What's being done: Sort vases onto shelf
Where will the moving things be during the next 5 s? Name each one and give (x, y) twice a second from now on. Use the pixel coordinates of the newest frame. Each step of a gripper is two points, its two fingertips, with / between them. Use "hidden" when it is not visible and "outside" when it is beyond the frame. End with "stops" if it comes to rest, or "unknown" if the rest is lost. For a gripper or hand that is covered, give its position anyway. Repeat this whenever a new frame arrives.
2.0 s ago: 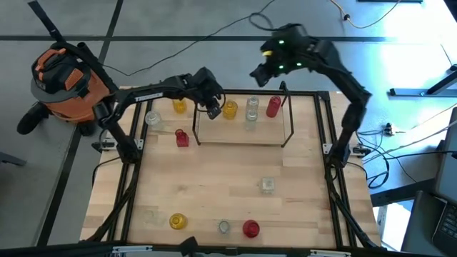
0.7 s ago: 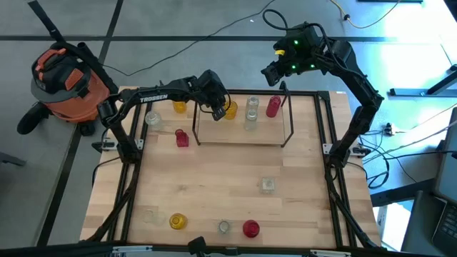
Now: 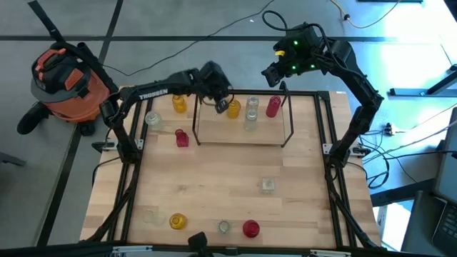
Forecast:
yellow square vase: (179, 105) (179, 105) (179, 105) (180, 101) (186, 81) (192, 61) (231, 94) (231, 106) (233, 118) (232, 123) (231, 124)
robot's left gripper: (228, 95)/(228, 95) (195, 85)/(195, 85) (177, 89)/(178, 90) (172, 94)/(177, 98) (169, 100)/(169, 100) (182, 63)/(182, 63) (222, 89)/(222, 90) (225, 108)/(225, 108) (228, 120)/(228, 121) (229, 118)/(230, 120) (232, 116)/(232, 118)
robot's right gripper: (264, 72)/(268, 69) (265, 72)/(269, 70) (264, 69)/(268, 66) (263, 71)/(267, 68) (264, 75)/(268, 72) (264, 74)/(268, 71) (274, 80)/(278, 77) (287, 73)/(292, 70) (294, 71)/(298, 68) stops

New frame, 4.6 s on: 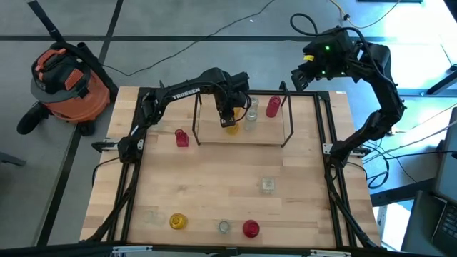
robot's left gripper: (230, 118)/(230, 120) (231, 115)/(231, 117) (228, 124)/(228, 125) (230, 127)/(230, 127) (232, 123)/(232, 123) (230, 124)/(230, 124) (230, 120)/(230, 120) (216, 109)/(216, 109) (199, 106)/(199, 106) (194, 125)/(194, 125) (191, 127)/(191, 127)
robot's right gripper: (294, 71)/(298, 68) (294, 71)/(298, 68) (294, 71)/(298, 68) (293, 72)/(298, 69) (293, 72)/(297, 70) (293, 72)/(297, 70) (293, 72)/(297, 70) (286, 84)/(289, 81) (276, 164)/(276, 159) (273, 191)/(273, 185) (268, 191)/(269, 181)

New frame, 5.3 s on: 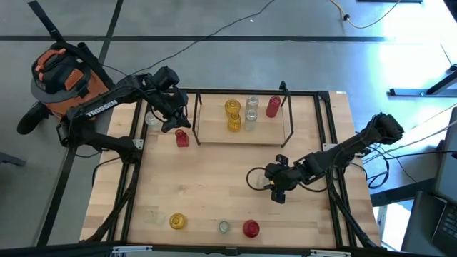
clear square vase: (267, 186) (267, 186) (267, 186) hidden (266, 186) (264, 187) (264, 188) (263, 188) (261, 185) (255, 168) (252, 156)
robot's right gripper: (265, 186)/(266, 178) (264, 181)/(266, 174) (265, 185)/(266, 178) (261, 188)/(267, 187) (253, 182)/(264, 185) (260, 180)/(274, 185) (255, 178)/(268, 180) (258, 183)/(271, 185) (255, 183)/(263, 184) (251, 160)/(259, 160) (249, 128)/(258, 126)

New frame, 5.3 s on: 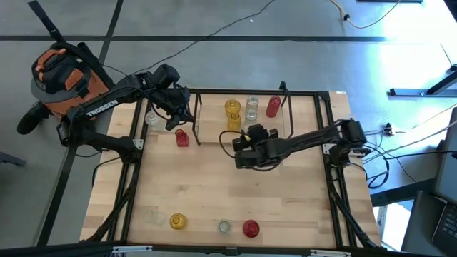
robot's right gripper: (245, 129)/(254, 127) (246, 131)/(255, 131) (244, 133)/(253, 132) (244, 132)/(253, 131) (242, 134)/(254, 132) (242, 127)/(256, 125) (255, 144)/(262, 143) (255, 149)/(255, 149) (248, 142)/(248, 142) (250, 144)/(250, 144) (259, 191)/(259, 190)

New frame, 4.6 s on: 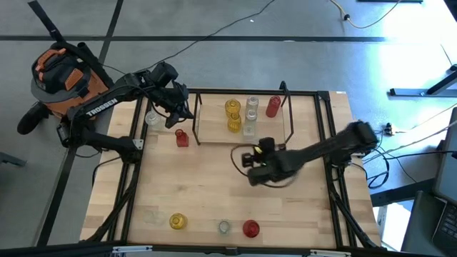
red round vase: (251, 228) (251, 228) (251, 228) (251, 228) (252, 227) (260, 197) (261, 162) (263, 140) (269, 132) (270, 128) (269, 126)
robot's right gripper: (254, 146)/(254, 146) (262, 200)/(263, 197) (260, 228)/(260, 207) (249, 239)/(249, 219) (247, 233)/(247, 225) (250, 205)/(252, 199) (254, 159)/(258, 157) (260, 132)/(265, 132) (268, 127)/(272, 127) (271, 121)/(276, 122) (266, 119)/(271, 119)

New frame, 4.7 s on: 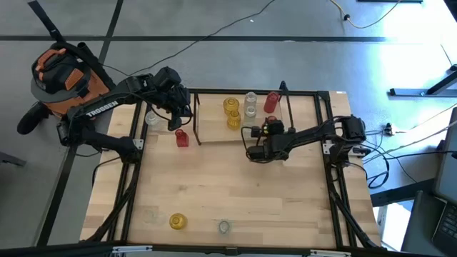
robot's right gripper: (269, 119)/(273, 119) (266, 119)/(271, 119) (263, 117)/(275, 117) (269, 100)/(282, 101) (301, 109)/(307, 111) (293, 123)/(302, 126) (289, 122)/(296, 123) (286, 125)/(287, 125) (282, 132)/(282, 132) (285, 132)/(285, 132) (287, 129)/(287, 129)

